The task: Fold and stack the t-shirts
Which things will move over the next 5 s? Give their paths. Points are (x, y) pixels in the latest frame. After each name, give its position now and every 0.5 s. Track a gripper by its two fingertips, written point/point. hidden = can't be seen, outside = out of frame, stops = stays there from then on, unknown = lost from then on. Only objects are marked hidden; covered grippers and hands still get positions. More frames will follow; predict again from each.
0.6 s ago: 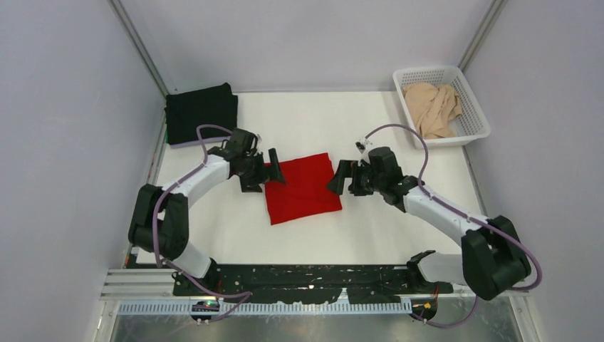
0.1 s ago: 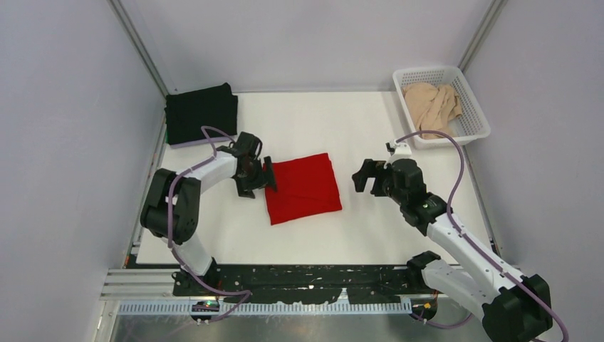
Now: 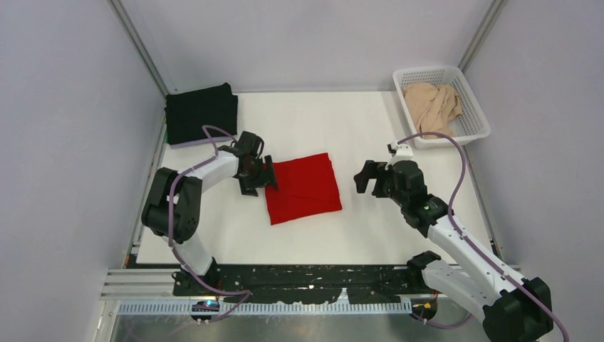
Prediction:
folded red t-shirt: (302, 188) (280, 166) (258, 145) (236, 123) (228, 114) (220, 102) (211, 108) (206, 110) stops
robot's left gripper: (259, 195)/(277, 188) (277, 183)/(278, 183) (253, 140)/(254, 140) (225, 107)/(226, 108) (220, 94)/(221, 95) (208, 81)/(209, 81) (195, 91)/(196, 91) (185, 95)/(186, 95) (172, 101)/(179, 100) (162, 93)/(189, 90) (199, 123)/(228, 113)
robot's right gripper: (355, 179)/(379, 179) (361, 183)/(386, 183) (365, 182)/(391, 182) (369, 181)/(396, 182) (371, 183)/(398, 184) (372, 183)/(399, 184) (376, 182)/(403, 184) (378, 181)/(406, 183) (376, 179)/(404, 180) stops

